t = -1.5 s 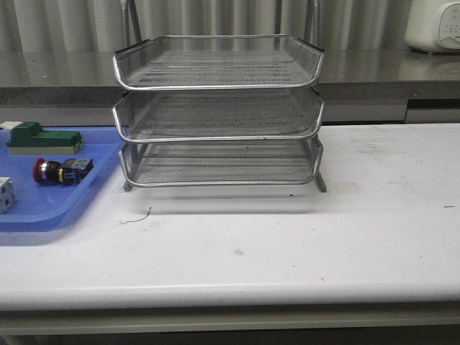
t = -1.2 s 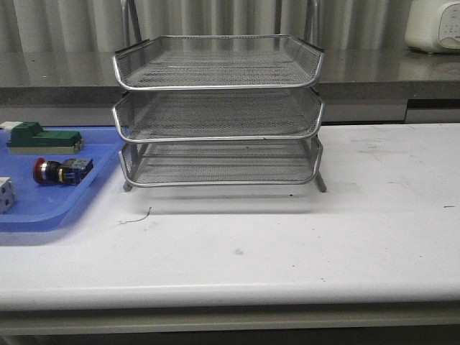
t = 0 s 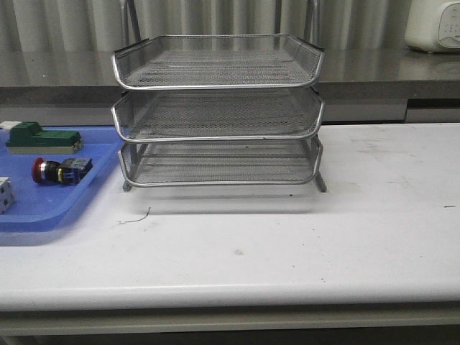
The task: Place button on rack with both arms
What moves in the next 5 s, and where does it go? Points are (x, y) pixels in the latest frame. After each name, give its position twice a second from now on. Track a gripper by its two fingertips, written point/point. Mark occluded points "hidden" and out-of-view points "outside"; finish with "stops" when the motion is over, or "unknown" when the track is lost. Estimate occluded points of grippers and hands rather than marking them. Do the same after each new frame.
silver mesh rack tray: (218, 111) (218, 111) (218, 111) (218, 111) (218, 111) (218, 111) (218, 111) (218, 111) (216, 112) (214, 124) (214, 137)
robot's right gripper: outside outside outside outside outside (390, 86)/(438, 119) (311, 113)/(333, 139) (298, 106)/(311, 122) (306, 113)/(310, 118) (315, 140)/(319, 146) (341, 179)/(347, 186)

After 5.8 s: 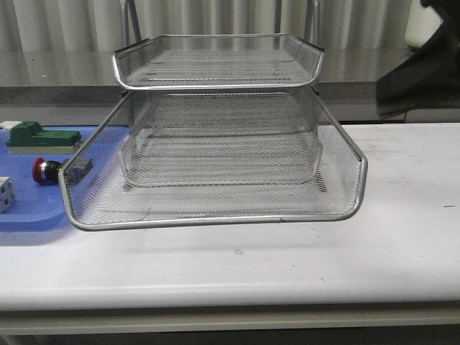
robot's left gripper: outside outside outside outside outside outside outside outside/(5, 135) (23, 165)/(44, 182) (50, 170)/(68, 188) (58, 171)/(73, 187)
robot's right gripper: (381, 94)/(388, 99) outside outside outside stops

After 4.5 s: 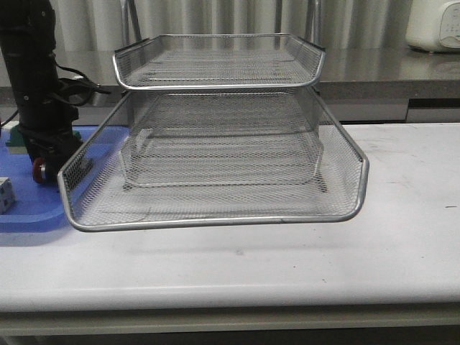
red push button switch: (63, 171) (63, 171) (47, 145) (31, 119) (21, 103) hidden (177, 105) (205, 146) (204, 151) stops
robot's left gripper: (49, 170)/(67, 188) (57, 170)/(73, 187) (66, 173)/(74, 181) (52, 146)/(63, 152) outside/(6, 96) (33, 54)/(50, 58) (196, 117)/(212, 125) (208, 146)/(229, 156) (201, 125)/(229, 135) (116, 73)/(117, 73) outside

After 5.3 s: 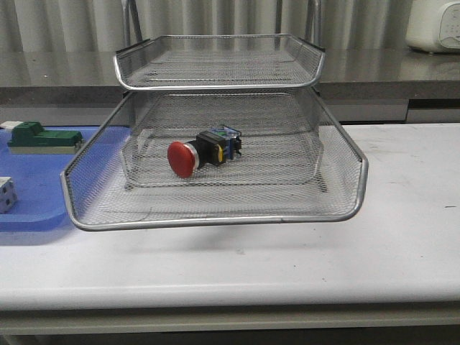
red push button switch: (204, 151) (204, 151) (204, 151) (204, 151) (204, 151) (205, 149) (207, 134) (210, 112) (211, 105) stops
silver mesh rack tray: (214, 158) (214, 158) (214, 158) (214, 158) (214, 158) (215, 155) (216, 140) (218, 118) (218, 110) stops
robot's right gripper: outside outside outside (444, 45)/(444, 45) (190, 245)/(190, 245) (190, 261)/(190, 261) (198, 216)/(198, 216) (207, 165)/(207, 165) (209, 162)/(209, 162) (355, 36)/(355, 36) outside

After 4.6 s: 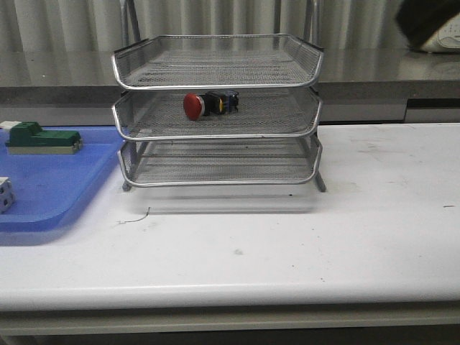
robot's right gripper: (418, 24)/(418, 24) outside outside stops

